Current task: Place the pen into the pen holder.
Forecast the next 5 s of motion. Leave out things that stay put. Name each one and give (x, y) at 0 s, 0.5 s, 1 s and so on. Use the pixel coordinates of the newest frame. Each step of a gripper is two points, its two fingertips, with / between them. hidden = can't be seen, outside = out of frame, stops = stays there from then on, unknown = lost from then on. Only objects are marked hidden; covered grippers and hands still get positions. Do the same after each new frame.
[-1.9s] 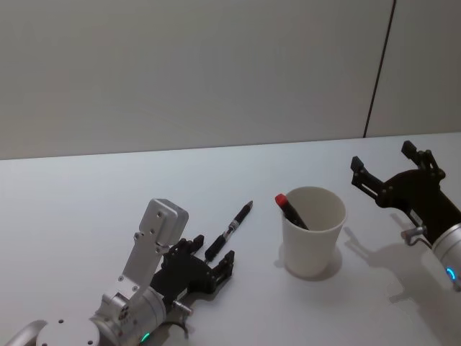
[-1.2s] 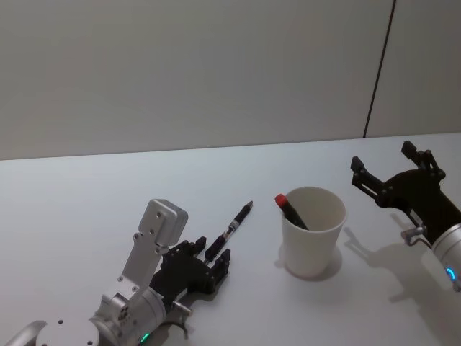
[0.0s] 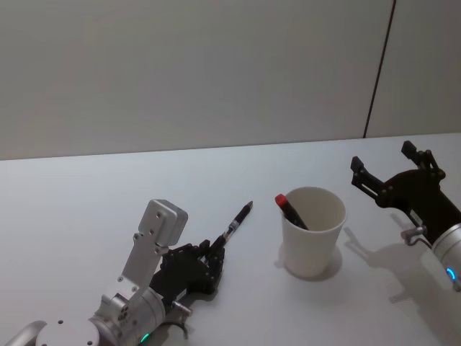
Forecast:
black ballpoint pen: (229, 231) (228, 230) (228, 229) (224, 221) (212, 173) (217, 126) (244, 92) (256, 77) (260, 73) stops
robot's left gripper: (208, 249)/(219, 256) (209, 250)/(217, 255) (209, 251)/(217, 255) (202, 241)/(211, 245) (187, 199)/(196, 203) (191, 154)/(201, 159) (215, 125)/(226, 132) (223, 116)/(235, 122) (226, 113)/(238, 120) stops
robot's right gripper: (354, 160)/(403, 144) (354, 160)/(403, 144) (354, 160)/(403, 144) (354, 160)/(403, 144) (354, 160)/(403, 144) (354, 160)/(403, 144) (348, 153)/(396, 138) (333, 138)/(376, 124) (321, 115)/(354, 102) (320, 91)/(341, 81) (321, 83)/(338, 74)

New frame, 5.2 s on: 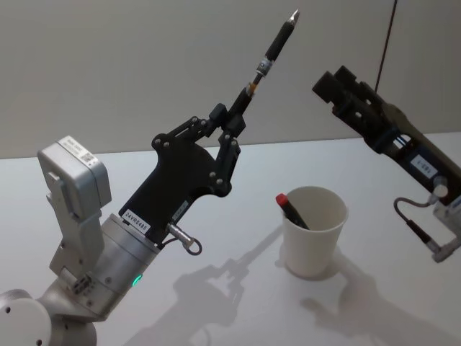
robot's right gripper: (321, 81)/(338, 72) (319, 70)/(333, 70) (290, 60)/(304, 67) (266, 49)/(280, 59) (263, 40)/(276, 55) (266, 35)/(275, 55) (263, 35)/(271, 56) (261, 33)/(268, 52) (263, 39)/(266, 47) (265, 43)/(267, 46) (265, 42)/(267, 46)

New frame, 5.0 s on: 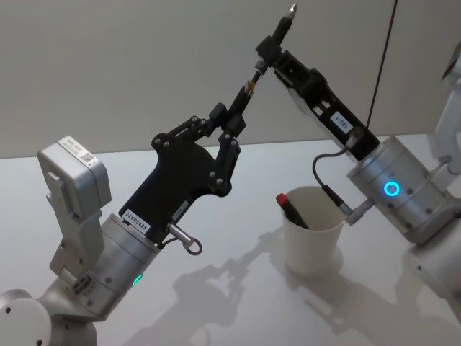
black ballpoint pen: (259, 71) (259, 71) (266, 65) (310, 33) (358, 30) (345, 81) (333, 122) (340, 129) (341, 134) (330, 144) (315, 161)
robot's left gripper: (227, 112)/(239, 119) (223, 108)/(245, 121) (212, 100)/(259, 128) (206, 98)/(263, 132) (173, 93)/(230, 124) (136, 74)/(193, 106) (121, 66)/(179, 98) (116, 64)/(175, 96) stops
robot's right gripper: (265, 42)/(267, 46) (265, 42)/(266, 45) (267, 41)/(268, 44) outside/(324, 1) outside (338, 61)/(340, 60) (327, 106)/(331, 103) (331, 117)/(337, 112) (335, 113)/(341, 108) (320, 127)/(325, 122) (304, 146)/(309, 141)

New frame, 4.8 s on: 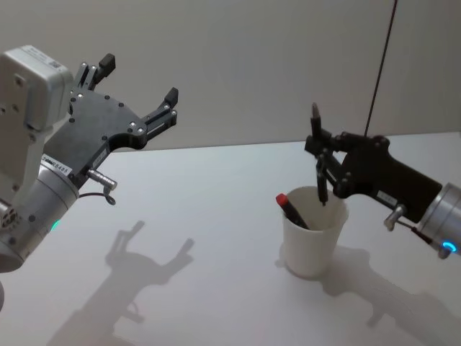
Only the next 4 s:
black ballpoint pen: (319, 156) (310, 169) (296, 213) (295, 219) stops
robot's left gripper: (114, 63)/(173, 95) (114, 63)/(173, 96) (114, 63)/(173, 95) (114, 63)/(173, 95) (114, 63)/(173, 96) (119, 69)/(176, 100) (150, 97)/(201, 122) (185, 118)/(232, 142) (191, 121)/(237, 145)
robot's right gripper: (310, 139)/(315, 134) (299, 152)/(304, 146) (285, 163)/(307, 141) (279, 166)/(315, 130) (324, 125)/(368, 86) (353, 110)/(402, 73) (357, 126)/(406, 100) (356, 152)/(405, 134) (354, 160)/(403, 145)

